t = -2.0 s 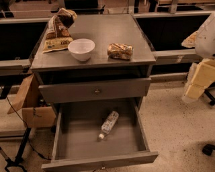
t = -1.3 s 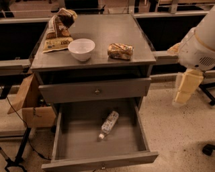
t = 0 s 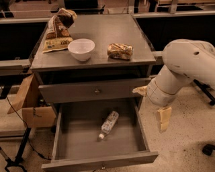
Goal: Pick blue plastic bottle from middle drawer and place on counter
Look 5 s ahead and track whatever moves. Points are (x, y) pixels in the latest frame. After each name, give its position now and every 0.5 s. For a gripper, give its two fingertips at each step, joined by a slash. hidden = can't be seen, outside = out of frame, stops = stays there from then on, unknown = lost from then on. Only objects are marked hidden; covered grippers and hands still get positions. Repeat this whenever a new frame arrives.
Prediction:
robot gripper with yellow fingers: (133, 91)/(162, 131) (127, 95)/(158, 131) (112, 104)/(145, 130) (102, 114)/(136, 132) (100, 113)/(133, 131) (89, 114)/(118, 128) (87, 115)/(115, 129) (89, 116)/(117, 130) (92, 117)/(118, 131) (92, 118)/(117, 132) (93, 119)/(116, 133)

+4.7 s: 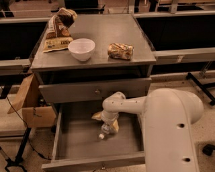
clear plastic bottle with blue label: (109, 124) (109, 124) (108, 124) (111, 124) (118, 125) (124, 118) (130, 97) (132, 64) (131, 51) (127, 46) (117, 36)
robot gripper with yellow fingers: (92, 118)/(117, 132) (95, 121)/(114, 132) (99, 123)/(112, 131) (103, 123)/(114, 132) (109, 124)/(123, 133) (114, 118)/(131, 128) (118, 98)/(138, 107) (119, 64)/(141, 75) (118, 51)/(141, 62) (115, 45)/(136, 57) (107, 34)/(124, 46)

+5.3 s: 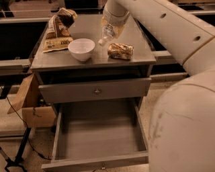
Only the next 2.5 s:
clear plastic bottle with blue label: (111, 30) (110, 22) (109, 14) (104, 22) (102, 28) (103, 30)
robot gripper with yellow fingers: (102, 26)/(117, 38) (102, 18)/(115, 32) (101, 10)/(113, 25) (97, 18)/(108, 33) (95, 24)/(106, 38) (96, 26)/(107, 40)

